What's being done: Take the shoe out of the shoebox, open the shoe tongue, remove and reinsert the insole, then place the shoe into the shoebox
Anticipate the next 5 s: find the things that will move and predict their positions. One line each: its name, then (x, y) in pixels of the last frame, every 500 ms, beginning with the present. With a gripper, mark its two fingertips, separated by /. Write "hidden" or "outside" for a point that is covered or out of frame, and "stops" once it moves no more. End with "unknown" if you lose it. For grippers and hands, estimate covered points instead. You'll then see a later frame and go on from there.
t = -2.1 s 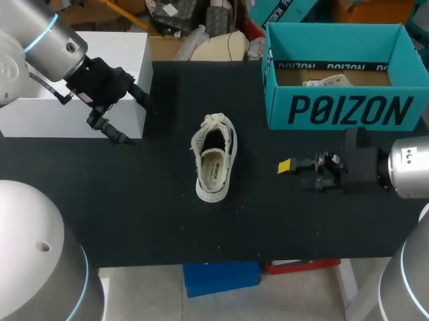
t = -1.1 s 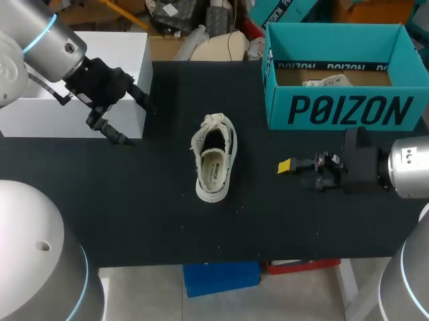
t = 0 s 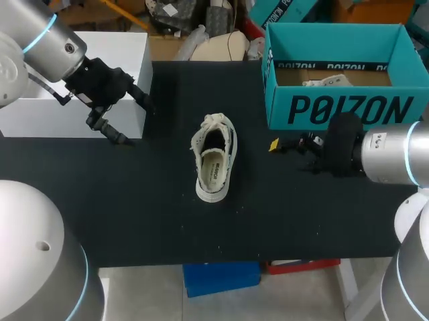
black and white canvas shoe: (214, 158) (214, 158) (214, 158) (214, 158) (214, 158) (214, 158) (214, 158) (215, 158) (217, 159) (219, 160) (231, 139)
robot's right gripper: (272, 148)/(296, 164) (262, 125)/(287, 140) (252, 124)/(281, 135) (242, 128)/(274, 134) (235, 133)/(269, 134) (214, 137)/(247, 136) (219, 145)/(238, 144) (224, 150)/(240, 149) (225, 159)/(240, 157) (233, 159)/(234, 159) (242, 138)/(243, 138)

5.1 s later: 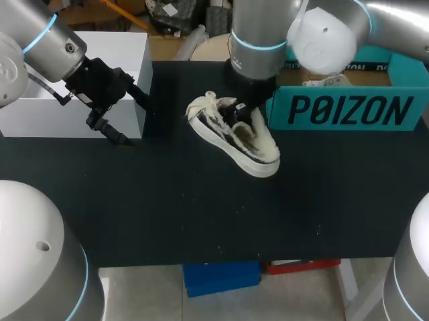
black and white canvas shoe: (234, 134) (258, 84) (268, 83) (305, 60) (333, 37) (349, 32) (352, 37) (346, 49) (340, 62) (336, 70) (335, 72)
robot's right gripper: (245, 130)/(246, 130) (263, 83)/(263, 82) (270, 81)/(271, 81) (302, 55)/(302, 55) (332, 30)/(332, 29) (348, 25)/(348, 24) (349, 32)/(349, 31) (341, 52)/(341, 52) (333, 64)/(333, 64) (330, 68)/(330, 65) (332, 64)/(331, 59)

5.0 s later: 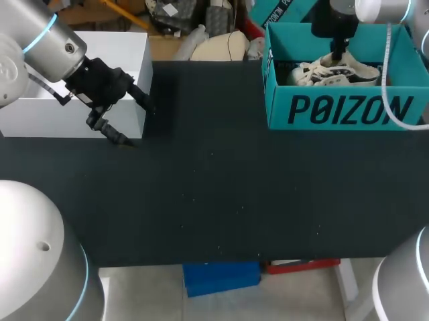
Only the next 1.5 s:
robot's right gripper: (332, 64)/(331, 59) (338, 51)/(337, 46) (321, 46)/(322, 40) (282, 76)/(285, 68)

